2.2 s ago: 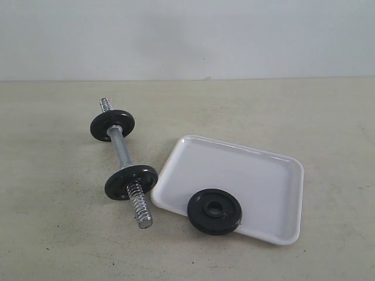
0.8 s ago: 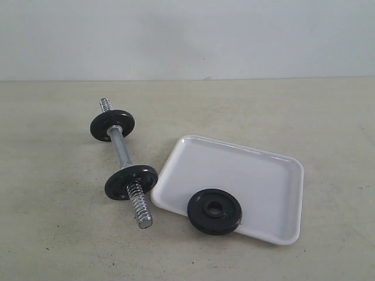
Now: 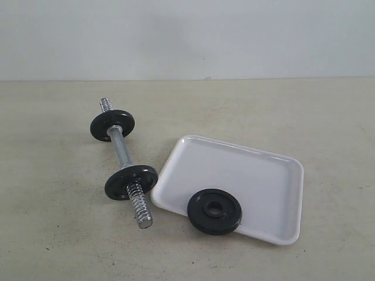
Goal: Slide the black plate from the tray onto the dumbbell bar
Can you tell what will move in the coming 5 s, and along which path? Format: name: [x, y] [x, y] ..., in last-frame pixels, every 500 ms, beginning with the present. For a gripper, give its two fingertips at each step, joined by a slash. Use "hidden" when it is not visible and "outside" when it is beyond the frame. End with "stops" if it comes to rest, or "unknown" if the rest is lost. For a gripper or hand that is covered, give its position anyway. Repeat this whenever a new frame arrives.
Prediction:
robot's right gripper: outside outside outside outside outside outside outside outside outside outside [272, 28]/[329, 20]

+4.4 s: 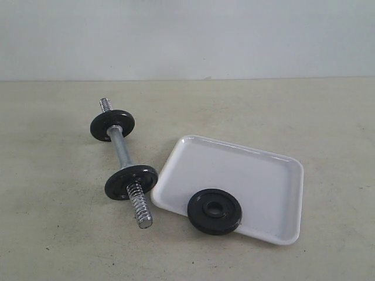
robot's left gripper: outside outside [15, 93]/[60, 83] [21, 117]/[65, 106] [22, 116]/[66, 106] [23, 118]/[65, 104] [28, 130]/[67, 108] [59, 140]/[91, 116] [69, 147]/[99, 124] [92, 141]/[117, 119] [96, 139]/[121, 117]
robot's right gripper: outside [278, 23]/[336, 12] [269, 29]/[324, 31] [263, 21]/[311, 36] [262, 14]/[306, 38] [257, 13]/[299, 38] [247, 12]/[284, 37] [245, 14]/[282, 36] stops

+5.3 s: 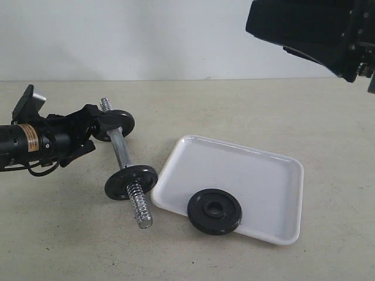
robot's left gripper: [95, 143]/[121, 122] [105, 155]/[131, 137] [107, 152]/[133, 132] [117, 151]/[143, 136] [116, 155]/[142, 142] [114, 117]/[128, 107] [94, 83]/[105, 131] [118, 125]/[93, 163] [130, 127]/[106, 165] [131, 137]/[107, 174] [135, 134]/[111, 170]
robot's right gripper: [243, 18]/[279, 38] [242, 21]/[279, 39] [240, 33]/[278, 46] [239, 34]/[277, 46] [237, 50]/[276, 56] [235, 51]/[274, 57] [234, 63]/[273, 63] [233, 70]/[272, 66] stops

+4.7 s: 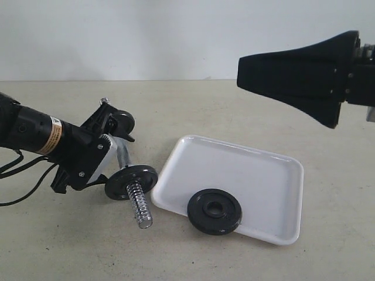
robot's left gripper: [133, 141]/[108, 178] [135, 132]/[112, 169] [136, 134]/[112, 170] [140, 129]/[117, 164] [147, 134]/[125, 169] [151, 132]/[131, 170] [151, 132]/[131, 170] [152, 133]/[132, 170] [149, 134]/[133, 174] [150, 139]/[134, 179] [146, 155]/[136, 175]
robot's right gripper: [233, 72]/[272, 66] [233, 72]/[272, 65] [233, 72]/[272, 65] [233, 72]/[272, 65] [233, 72]/[272, 65] [233, 72]/[272, 65] [233, 72]/[272, 65] [233, 80]/[273, 69] stops

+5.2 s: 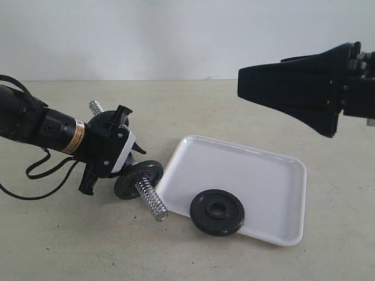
dumbbell bar with two black plates: [125, 156] [127, 155] [122, 157] [117, 159] [112, 162] [121, 164] [119, 163] [99, 153] [86, 148] [87, 148] [94, 159]
robot's left gripper: [145, 156]/[136, 174] [143, 156]/[137, 172] [139, 157]/[141, 168] [136, 158]/[142, 166] [135, 158]/[143, 166] [137, 160]/[148, 173] [147, 166]/[158, 175] [101, 145]/[112, 155] [102, 147]/[110, 155] [106, 149]/[113, 157] [134, 162]/[139, 172]

